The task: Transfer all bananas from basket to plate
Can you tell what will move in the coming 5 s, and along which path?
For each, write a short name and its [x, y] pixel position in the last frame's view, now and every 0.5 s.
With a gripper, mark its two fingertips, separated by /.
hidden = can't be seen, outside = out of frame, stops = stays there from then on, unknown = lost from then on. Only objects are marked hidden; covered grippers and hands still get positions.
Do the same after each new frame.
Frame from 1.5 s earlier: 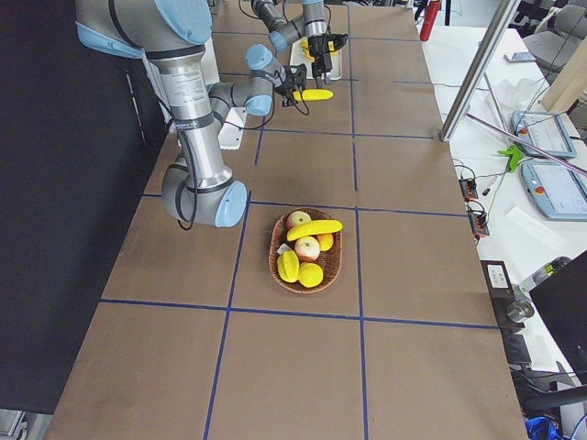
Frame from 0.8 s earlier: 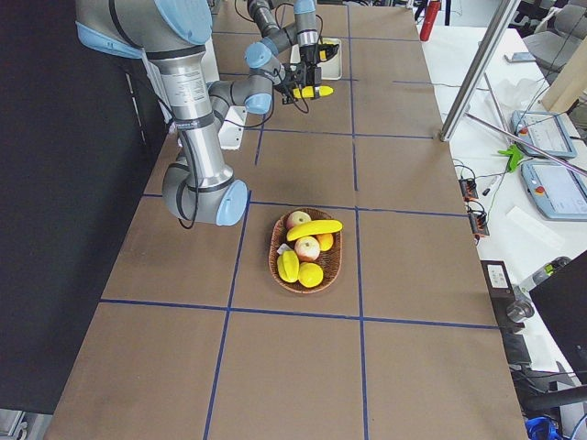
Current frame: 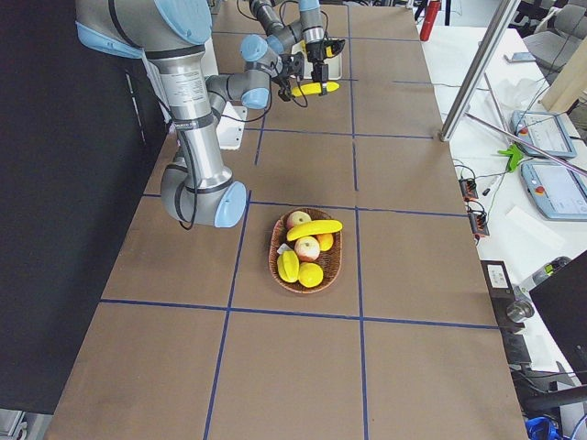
yellow banana: [316, 89] [317, 76] [319, 63] [319, 56] stops
yellow banana: [314, 228] [314, 228] [314, 228] [314, 228] [314, 228] [314, 228] [314, 228] [314, 228] [320, 213] [326, 197] [332, 182]
robot's left gripper: [323, 96]/[326, 95] [338, 90]/[341, 90] [334, 68]/[336, 70] [324, 57]/[325, 59] [328, 56]/[333, 62] [333, 61]/[339, 66] [333, 65]/[338, 71] [333, 66]/[338, 72] [334, 67]/[339, 72] [336, 70]/[342, 76] [337, 71]/[342, 76]
robot's right gripper: [293, 74]/[293, 96] [289, 72]/[289, 96] [306, 97]/[304, 120] [319, 115]/[317, 138] [318, 148]/[319, 170] [307, 186]/[310, 208] [306, 213]/[309, 235] [303, 220]/[306, 241] [302, 223]/[304, 235] [305, 218]/[306, 228] [316, 181]/[317, 192]

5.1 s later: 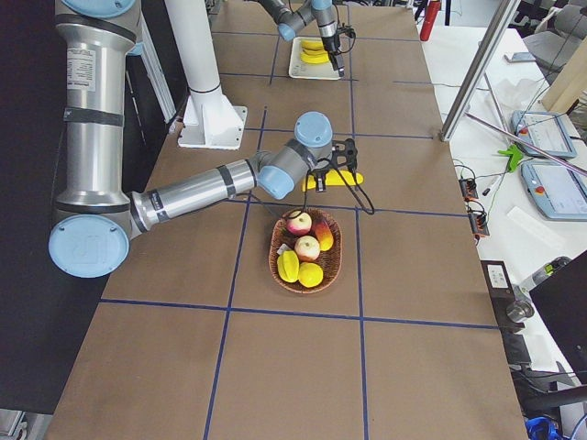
yellow banana: [333, 180] [328, 153] [324, 126] [318, 108] [313, 103] [313, 101] [313, 101] [313, 101] [314, 99] [322, 96] [326, 88]
robot's left gripper: [337, 71]/[342, 77] [334, 77]/[341, 81] [336, 79]/[344, 78] [327, 84]/[336, 80] [323, 95]/[331, 91] [318, 102]/[326, 99] [313, 105]/[320, 102] [315, 107]/[318, 106] [316, 106]/[319, 105] [322, 103]/[326, 102] [337, 95]/[340, 95]
robot's right gripper: [319, 175]/[320, 186] [331, 129]/[331, 139] [315, 112]/[315, 122] [303, 104]/[303, 114] [299, 99]/[300, 109] [299, 98]/[300, 107] [299, 97]/[300, 107] [299, 97]/[300, 107] [299, 92]/[300, 110] [298, 86]/[299, 110] [293, 86]/[295, 110]

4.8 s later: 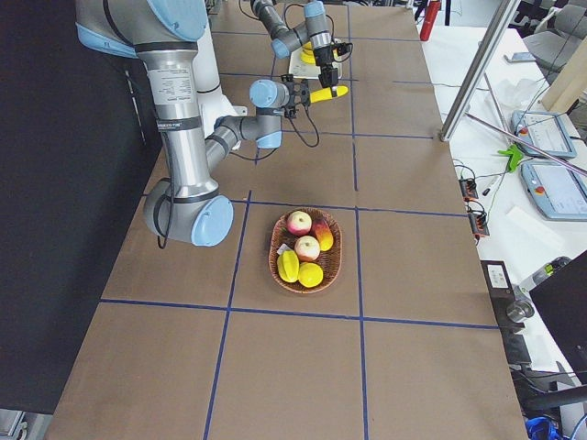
yellow banana: [327, 93] [324, 82] [322, 70] [319, 58] [319, 60] [319, 63] stops
robot's left gripper: [332, 99]/[335, 98] [340, 88]/[344, 89] [332, 66]/[334, 68] [322, 58]/[324, 61] [323, 55]/[327, 62] [325, 49]/[329, 57] [337, 17]/[337, 26] outside/[337, 2] outside/[332, 4] stops
robot's right gripper: [295, 85]/[297, 109] [302, 96]/[303, 121] [329, 138]/[331, 162] [338, 167]/[342, 191] [341, 174]/[346, 198] [348, 194]/[354, 218] [350, 231]/[360, 257] [349, 251]/[355, 282] [350, 255]/[355, 287] [335, 270]/[333, 303] [326, 277]/[322, 310]

